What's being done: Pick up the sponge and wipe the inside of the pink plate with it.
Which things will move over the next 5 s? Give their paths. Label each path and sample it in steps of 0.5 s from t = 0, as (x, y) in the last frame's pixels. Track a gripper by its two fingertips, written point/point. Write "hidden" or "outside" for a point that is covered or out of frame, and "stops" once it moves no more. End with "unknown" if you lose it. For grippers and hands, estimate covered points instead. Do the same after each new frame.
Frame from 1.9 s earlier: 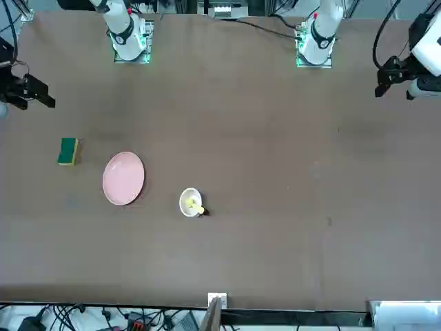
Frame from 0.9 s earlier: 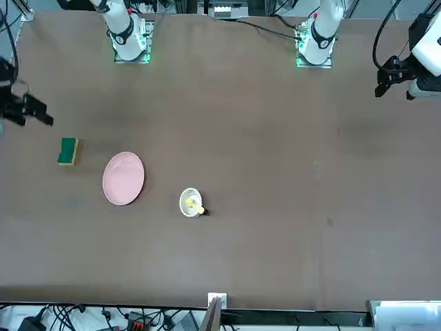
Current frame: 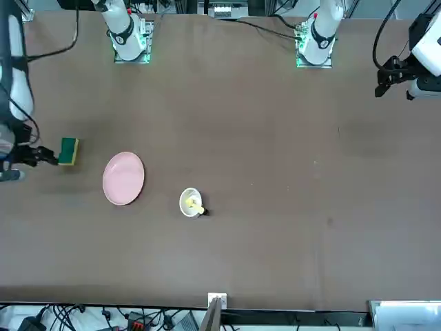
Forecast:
green and yellow sponge: (68, 152) (68, 152) (68, 152) (68, 152) (68, 152) (68, 152) (65, 153) (72, 155) (116, 162) (121, 166) (122, 169)
left gripper: (58, 163)/(34, 165) (72, 150)/(52, 154) (78, 150)/(57, 152) (77, 149)/(57, 150) (76, 148)/(58, 150) (75, 149)/(59, 150) (73, 151)/(57, 151) (80, 154)/(64, 152) (124, 163)/(110, 160) (128, 166)/(114, 164) (129, 169)/(115, 167)

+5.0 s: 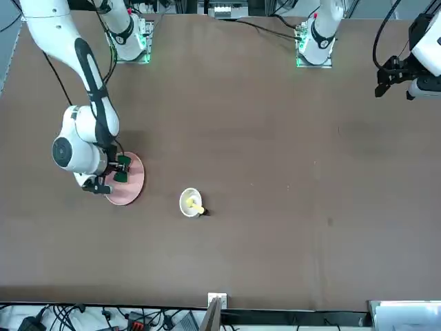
green and yellow sponge: (122, 169) (117, 171) (115, 175) (117, 180) (124, 181) (130, 180) (130, 179) (122, 177) (115, 176) (122, 184) (129, 182)
left gripper: (129, 169)/(115, 167) (124, 170)/(110, 168) (122, 174)/(108, 172) (124, 180)/(111, 178) (131, 182)/(117, 179) (138, 181)/(124, 178) (137, 180)/(123, 177) (130, 178)/(116, 175) (122, 177)/(108, 174) (129, 186)/(115, 182) (139, 185)/(123, 180)

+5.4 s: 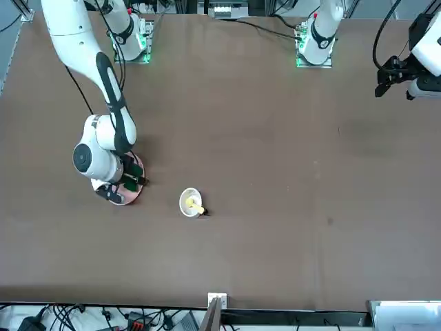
green and yellow sponge: (133, 178) (127, 166) (116, 167) (118, 178) (120, 186) (115, 177) (89, 166) (69, 160) (64, 161) stops
left gripper: (145, 182)/(127, 177) (139, 170)/(121, 165) (127, 168)/(110, 165) (127, 179)/(112, 176) (128, 186)/(113, 183) (123, 179)/(108, 175) (97, 167)/(81, 164) (77, 161)/(61, 158) (74, 162)/(56, 159) (74, 165)/(55, 163) (60, 163)/(40, 167)

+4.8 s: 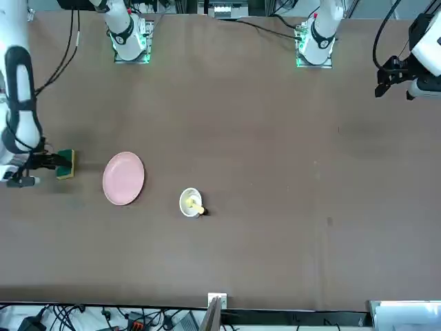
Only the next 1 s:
left gripper: (72, 165)/(52, 167) (48, 161)/(27, 167) (36, 146)/(10, 150)

